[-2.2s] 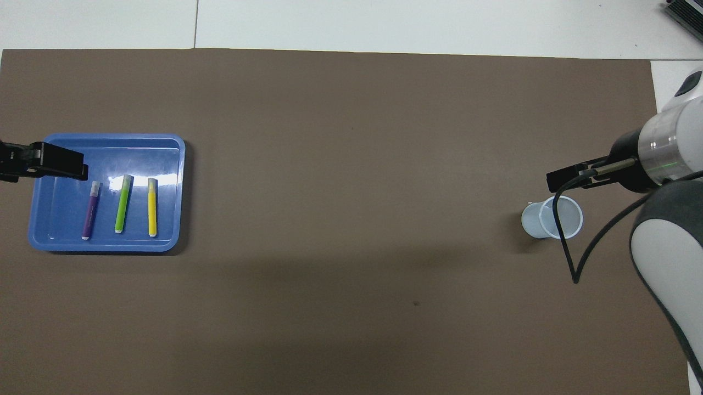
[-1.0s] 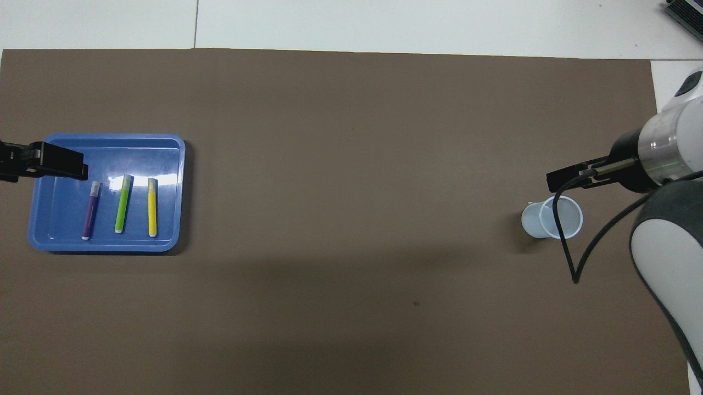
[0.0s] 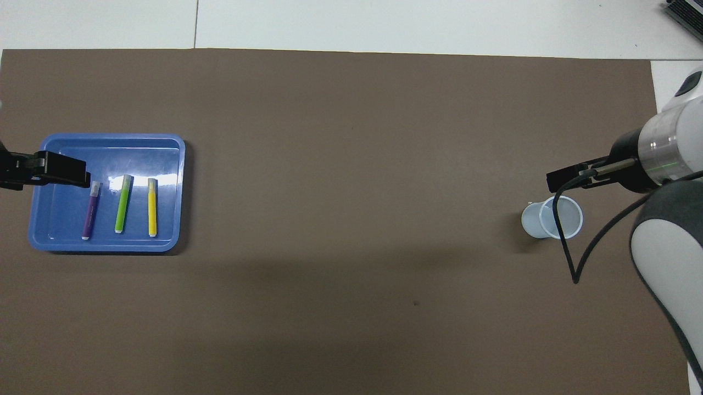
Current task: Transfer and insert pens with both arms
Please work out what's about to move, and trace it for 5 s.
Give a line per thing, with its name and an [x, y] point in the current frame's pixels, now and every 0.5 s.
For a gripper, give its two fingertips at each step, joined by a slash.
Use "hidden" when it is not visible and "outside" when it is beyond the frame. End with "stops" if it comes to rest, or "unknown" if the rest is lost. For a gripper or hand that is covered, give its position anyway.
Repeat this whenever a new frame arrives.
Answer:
robot's left gripper: [83, 180]/[19, 182] [93, 187]/[34, 194] [101, 217]/[44, 224] [102, 217]/[45, 225] [91, 213]/[34, 222] [110, 215]/[57, 224] [132, 212]/[84, 220] [143, 202]/[98, 210] [142, 198]/[101, 206] [151, 196]/[114, 202] [158, 195]/[122, 201]
robot's right gripper: [611, 172]/[554, 184] [611, 172]/[554, 184] [611, 172]/[554, 184] [611, 172]/[554, 184] [611, 172]/[554, 184] [611, 172]/[554, 184] [611, 172]/[554, 184] [613, 172]/[557, 183] [606, 182]/[550, 197] [560, 198]/[511, 214] [512, 219]/[464, 230]

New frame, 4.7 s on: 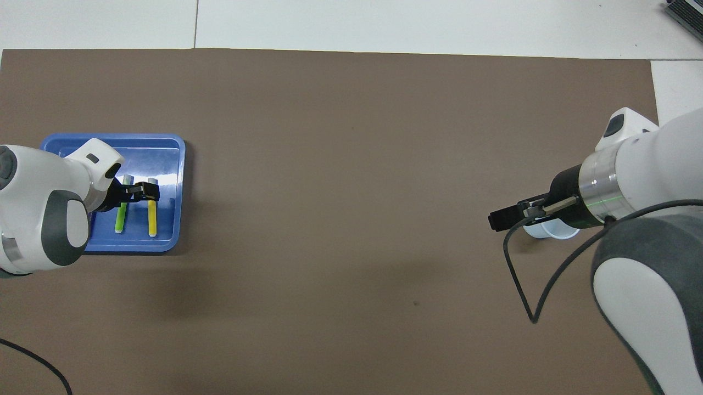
yellow pen: [153, 207] [153, 207] [153, 207] [152, 207] [152, 208] [145, 201] [177, 202] [189, 208] [220, 225] [224, 230] [226, 233]
robot's left gripper: [154, 195]/[119, 201] [160, 194]/[125, 200] [160, 192]/[133, 197] [153, 193]/[146, 194] [153, 194]/[147, 196] [143, 183]/[136, 187] [168, 186]/[162, 192] [180, 197]/[177, 206] [208, 214]/[206, 223] [220, 221]/[218, 230] [221, 226]/[220, 236]
robot's right gripper: [541, 209]/[493, 222] [483, 230]/[435, 236] [443, 239]/[396, 236] [391, 252]/[343, 243] [357, 258]/[313, 238] [335, 272]/[292, 245] [334, 265]/[291, 238] [317, 261]/[274, 235] [285, 254]/[242, 229] [266, 247]/[226, 223] [254, 248]/[226, 232]

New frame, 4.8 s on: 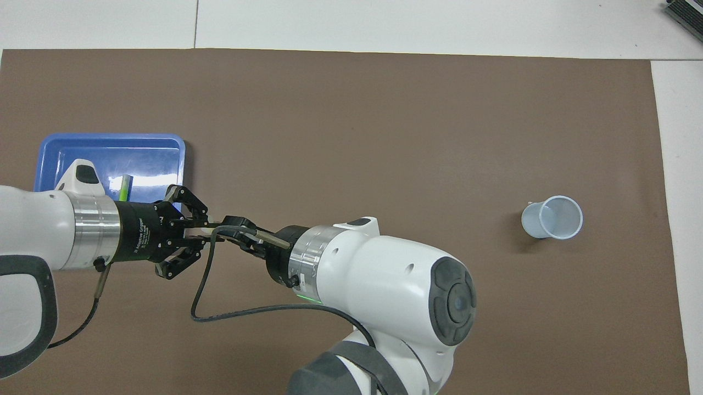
yellow pen: [225, 233] [228, 234] [231, 235] [243, 234] [301, 233] [411, 230] [512, 224] [559, 205] [575, 204] [569, 218] [566, 224]
robot's left gripper: [221, 225]/[220, 235] [221, 225]/[220, 235] [219, 226]/[218, 235] [225, 221]/[222, 243] [227, 212]/[219, 256] [193, 233]/[171, 260] [140, 246]/[107, 256] [105, 247]/[70, 248] [103, 227]/[75, 228] [106, 214]/[78, 215] [115, 201]/[85, 202]
robot's right gripper: [258, 249]/[224, 230] [252, 242]/[233, 231] [247, 238]/[238, 232] [250, 233]/[241, 227] [316, 230]/[306, 229] [413, 241]/[403, 244] [519, 213]/[513, 222] [571, 193]/[567, 203] [584, 190]/[580, 200] [590, 211]/[587, 219] [582, 213]/[578, 221]

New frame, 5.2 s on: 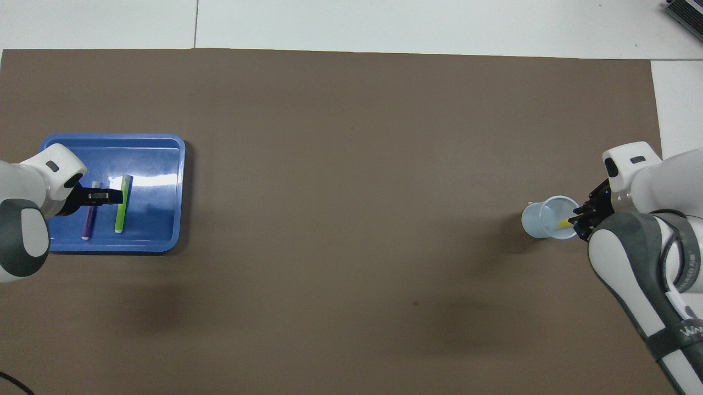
yellow pen: [565, 224] [561, 227] [566, 225] [554, 222] [551, 219] [551, 218] hidden hidden hidden [550, 217] [550, 217]
green pen: [123, 204] [123, 204] [123, 204] [121, 204] [112, 201] [125, 200] [157, 205] [178, 210] [193, 221] [209, 226] [220, 227]
robot's left gripper: [118, 197]/[88, 198] [125, 193]/[96, 194] [131, 193]/[107, 193] [124, 192]/[117, 192] [116, 190]/[109, 190] [123, 184]/[116, 187] [154, 191]/[149, 197] [174, 199]/[171, 207] [192, 213]/[190, 223] [208, 220]/[207, 230] [225, 218]/[225, 229]
robot's right gripper: [580, 214]/[576, 221] [578, 217]/[574, 225] [580, 214]/[572, 228] [583, 205]/[565, 240] [576, 200]/[557, 236] [531, 204]/[501, 235] [483, 218]/[447, 232] [424, 225]/[386, 214] [340, 233]/[301, 205] [282, 245]/[243, 218] [243, 248]/[205, 226]

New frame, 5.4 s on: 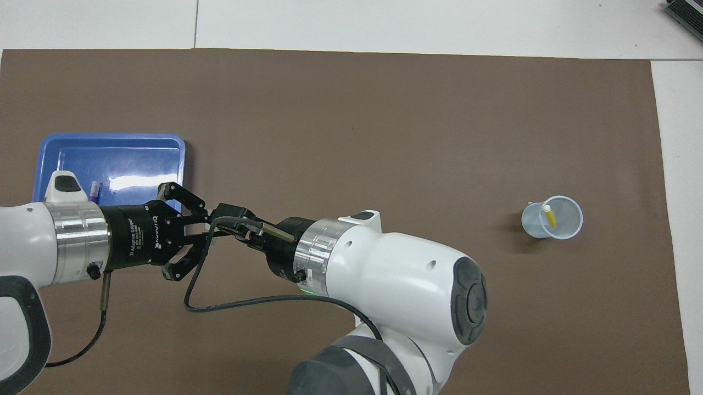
green pen: [228, 227] [232, 227] [233, 227] [235, 225] [318, 234] [410, 238] [506, 217] [541, 186] [555, 183] [562, 186] [563, 190]
robot's left gripper: [225, 219]/[226, 229] [224, 219]/[225, 229] [224, 219]/[225, 229] [224, 216]/[225, 233] [220, 206]/[221, 244] [192, 246]/[175, 274] [143, 276]/[116, 288] [93, 279]/[61, 279] [65, 263]/[33, 261] [73, 239]/[43, 238] [82, 221]/[54, 220]
robot's right gripper: [251, 239]/[214, 218] [249, 234]/[225, 221] [242, 229]/[233, 224] [243, 228]/[234, 223] [313, 232]/[304, 230] [421, 238]/[412, 242] [515, 207]/[510, 215] [549, 178]/[546, 188] [559, 178]/[557, 187] [566, 184]/[564, 193] [569, 185]/[567, 194]

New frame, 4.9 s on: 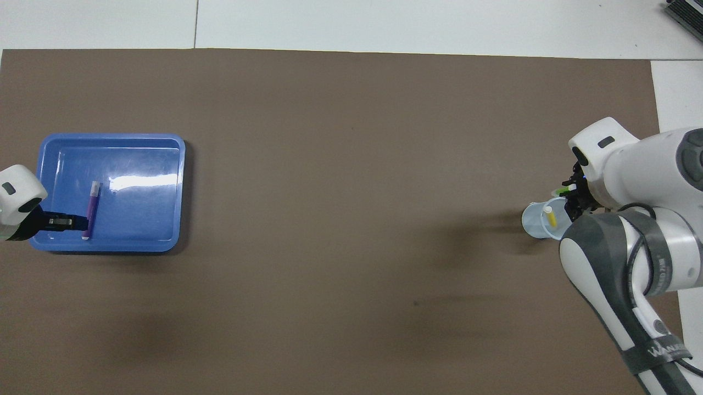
green pen: [564, 190] [563, 190] [562, 190] [560, 199] [556, 206] [550, 208] [547, 210] [547, 210] hidden hidden hidden
purple pen: [91, 211] [91, 211] [91, 211] [91, 210] [89, 210] [82, 207] [84, 202] [102, 204] [134, 202] [163, 210] [190, 219]
robot's left gripper: [82, 223]/[54, 222] [91, 210]/[64, 209] [97, 206]/[72, 205] [98, 204]/[81, 203] [94, 203]/[86, 202] [82, 199]/[75, 199] [87, 193]/[79, 194] [104, 193]/[96, 197] [135, 190]/[129, 196] [158, 197]/[154, 206] [188, 210]/[185, 220]
robot's right gripper: [569, 185]/[567, 194] [569, 184]/[567, 193] [569, 185]/[567, 194] [569, 196]/[567, 205] [568, 200]/[565, 208] [572, 192]/[564, 218] [567, 196]/[559, 222] [554, 202]/[543, 228] [521, 210]/[494, 244] [489, 222]/[453, 238] [427, 233]/[387, 218]

